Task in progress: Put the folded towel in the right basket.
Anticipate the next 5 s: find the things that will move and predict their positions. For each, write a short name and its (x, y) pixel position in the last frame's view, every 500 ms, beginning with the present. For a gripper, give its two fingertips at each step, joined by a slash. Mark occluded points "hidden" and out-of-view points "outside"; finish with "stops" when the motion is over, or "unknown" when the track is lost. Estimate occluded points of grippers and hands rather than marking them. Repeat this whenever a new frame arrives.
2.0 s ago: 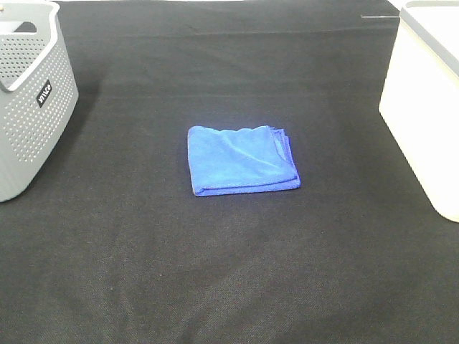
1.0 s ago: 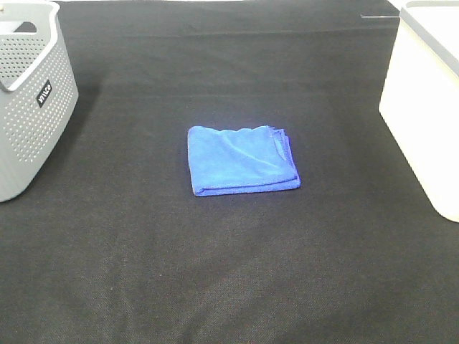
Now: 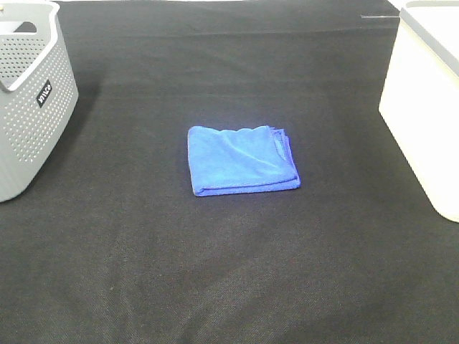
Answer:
black robot gripper: outside outside outside outside outside (283, 87)/(339, 102) (279, 104)/(331, 118) (273, 136)/(318, 148) (249, 148)/(296, 158) (236, 157)/(264, 159) (239, 162)/(247, 160)

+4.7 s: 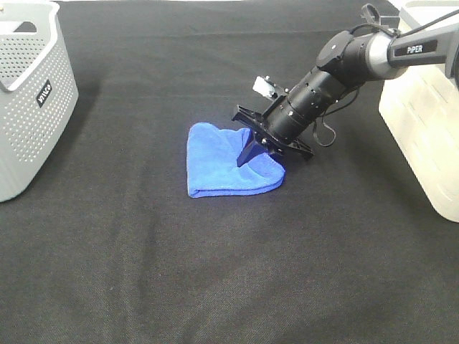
folded blue towel: (234, 161) (236, 164) (280, 59) hidden hidden (458, 49) hidden hidden hidden hidden hidden
black robot gripper: (239, 166)/(248, 163) (240, 159)/(247, 157) (281, 44)/(287, 43) outside outside outside outside outside outside outside outside

